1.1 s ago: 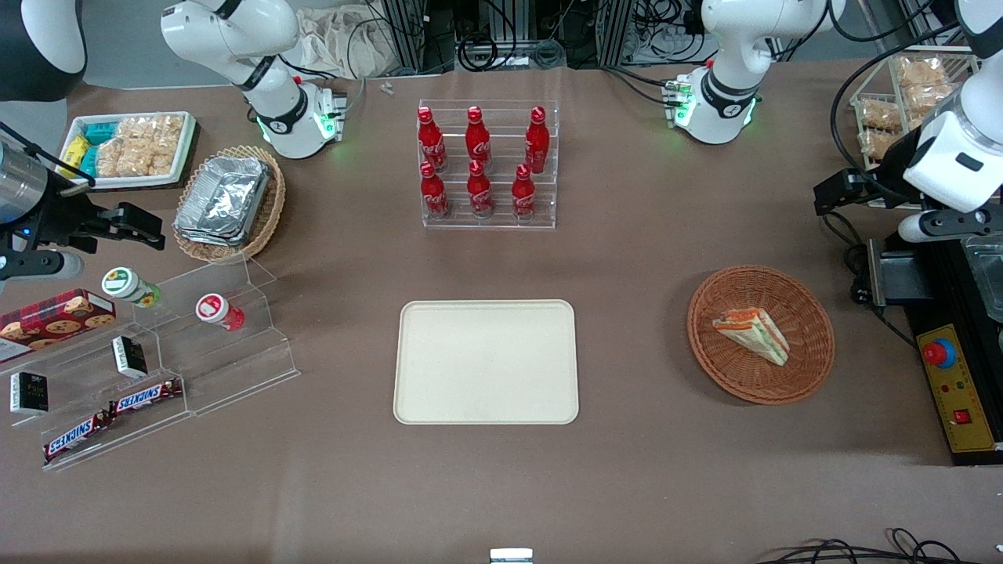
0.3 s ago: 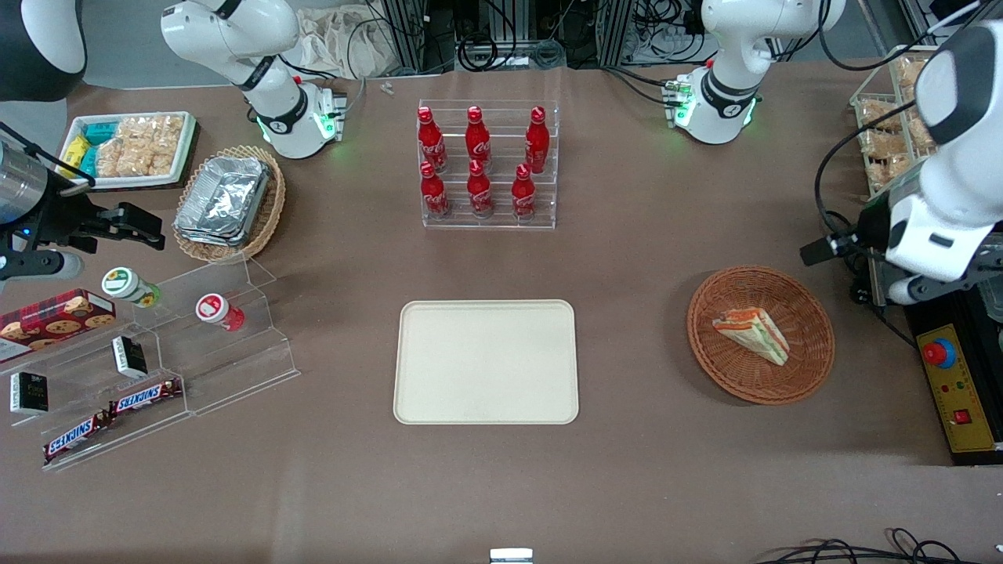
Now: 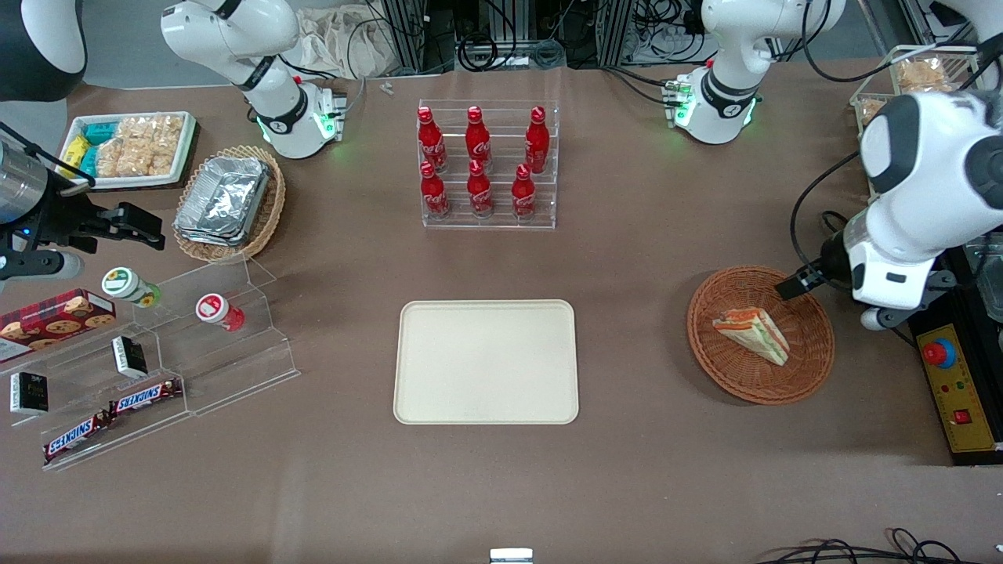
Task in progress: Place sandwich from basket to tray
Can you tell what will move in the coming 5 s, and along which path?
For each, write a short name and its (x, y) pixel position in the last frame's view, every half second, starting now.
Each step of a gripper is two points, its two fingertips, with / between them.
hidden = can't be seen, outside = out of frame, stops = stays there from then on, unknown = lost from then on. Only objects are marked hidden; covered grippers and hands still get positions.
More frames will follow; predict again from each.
triangular sandwich: (754, 334) (754, 334) (754, 334) (758, 332) (749, 305) (657, 304) (588, 338) (564, 353) (556, 356) stops
gripper: (786, 298)/(827, 272) (765, 335)/(791, 303) (753, 348)/(774, 316) (759, 345)/(770, 330) (779, 298)/(787, 294) (649, 290)/(658, 289) (574, 327)/(582, 328) (557, 345)/(564, 345) (548, 347)/(566, 349) (542, 364)/(585, 362) (647, 359)/(697, 349)

